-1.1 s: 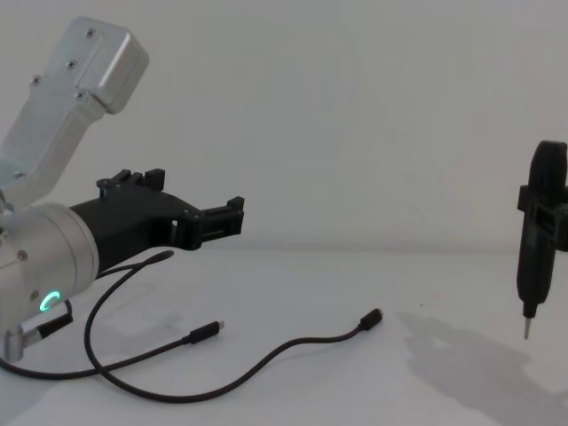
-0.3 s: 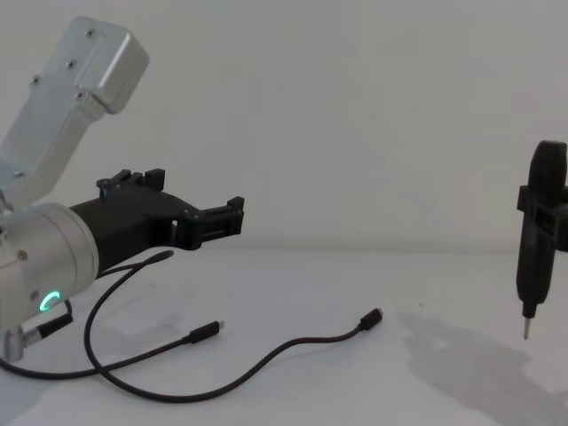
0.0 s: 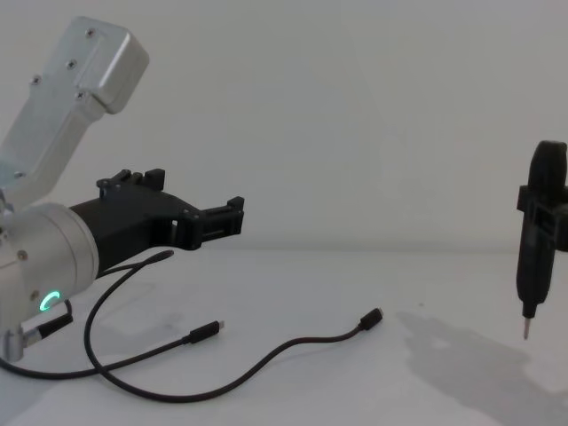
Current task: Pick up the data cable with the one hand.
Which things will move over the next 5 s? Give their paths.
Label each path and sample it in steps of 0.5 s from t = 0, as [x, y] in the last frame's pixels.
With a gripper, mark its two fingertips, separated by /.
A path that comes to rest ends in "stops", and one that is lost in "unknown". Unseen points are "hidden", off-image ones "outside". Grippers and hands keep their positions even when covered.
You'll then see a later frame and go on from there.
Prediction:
black test pen screwdriver: [541, 229] [541, 229] [541, 229] [522, 222] [488, 211] [446, 204] [429, 195] [419, 188] [413, 190] [411, 192] [409, 198]
left gripper: [238, 217]/[158, 185] [238, 217]/[158, 185] [238, 217]/[158, 185] [250, 225]/[172, 192] [271, 244]/[197, 207] [293, 277]/[225, 237] [301, 307]/[238, 267] [311, 334]/[250, 295] [318, 355]/[259, 312] [310, 366]/[255, 321] [298, 363]/[256, 327]
right gripper: [524, 200]/[551, 197] [524, 200]/[551, 197] [524, 200]/[551, 197] [507, 193]/[534, 190] [474, 183]/[503, 180] [432, 178]/[461, 175] [417, 169]/[444, 168] [407, 161]/[435, 160] [401, 164]/[429, 163] [400, 166]/[427, 165] [397, 172]/[425, 170]

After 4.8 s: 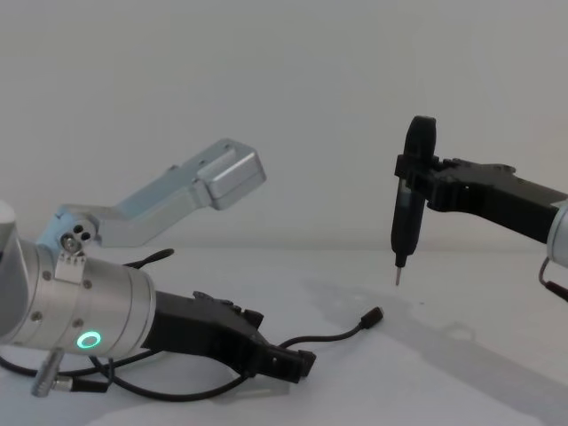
black data cable: [164, 342] [162, 339] [156, 335] [154, 335] [156, 337] stops
black test pen screwdriver: [411, 193] [406, 205] [398, 220] [399, 204] [402, 197] [402, 198] [395, 205] [388, 213] [383, 219] [381, 222] [380, 224]
left gripper: [304, 367]/[252, 324] [290, 356]/[262, 332] [279, 346]/[269, 338] [277, 344]/[270, 339] [280, 347]/[273, 342] [283, 351]/[276, 344] stops
right gripper: [399, 167]/[427, 165] [394, 180]/[421, 178] [385, 196]/[412, 194] [388, 180]/[414, 178] [392, 173]/[418, 171] [391, 174]/[417, 172] [383, 181]/[409, 179] [375, 188]/[402, 186] [371, 195]/[398, 193] [369, 199]/[395, 197] [368, 201]/[394, 199]

